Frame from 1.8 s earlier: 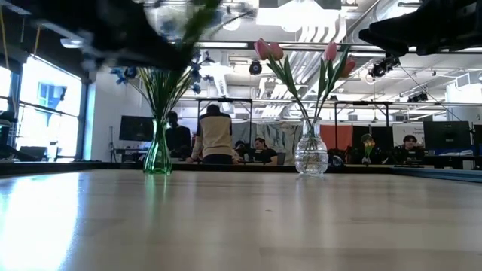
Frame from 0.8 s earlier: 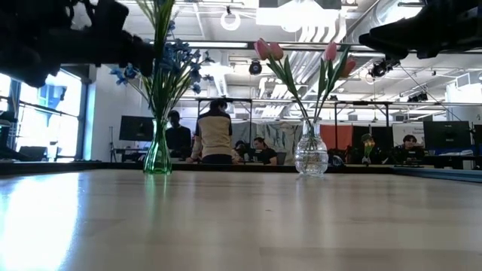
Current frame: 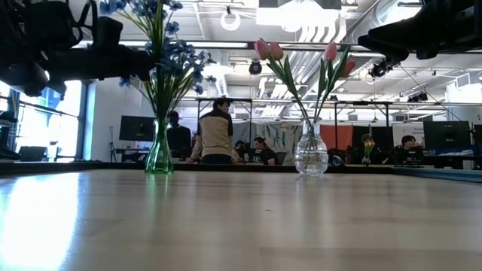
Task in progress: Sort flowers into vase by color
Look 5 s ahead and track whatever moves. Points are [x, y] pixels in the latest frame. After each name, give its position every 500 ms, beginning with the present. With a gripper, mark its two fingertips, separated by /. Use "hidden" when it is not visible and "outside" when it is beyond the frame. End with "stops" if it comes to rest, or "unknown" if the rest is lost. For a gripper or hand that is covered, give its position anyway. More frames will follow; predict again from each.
blue flower sprig: [155, 47] [154, 66] [154, 74] [154, 83] stops
robot's left gripper: [161, 60]/[161, 60] [157, 86]/[157, 86] [151, 113]/[152, 113] [152, 118]/[158, 118] [155, 120]/[163, 120] [158, 119]/[165, 121] [159, 118]/[165, 121] [158, 115]/[164, 118] [139, 130]/[144, 132] [181, 45]/[181, 44] [164, 49]/[164, 49]
robot's right gripper: [367, 36]/[358, 41] [367, 35]/[359, 41] [367, 34]/[358, 40] [368, 37]/[359, 43] [368, 39]/[359, 45] [368, 40]/[359, 46] [368, 49]/[359, 53] [368, 48]/[359, 53] [368, 65]/[361, 67] [403, 42]/[399, 46] [374, 37]/[374, 37]

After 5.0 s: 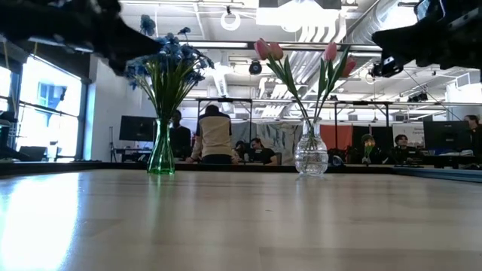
robot's left gripper: [164, 49]/[164, 49] [125, 55]/[125, 55] [125, 73]/[125, 73] [125, 73]/[125, 72] [125, 72]/[125, 72] [125, 72]/[125, 72] [125, 72]/[125, 72] [125, 72]/[125, 72] [121, 62]/[120, 62] [101, 48]/[101, 48] [97, 48]/[97, 48]
robot's right gripper: [374, 37]/[374, 37] [358, 46]/[358, 46] [357, 60]/[357, 60] [360, 84]/[360, 84] [372, 86]/[372, 86] [372, 75]/[372, 75] stops

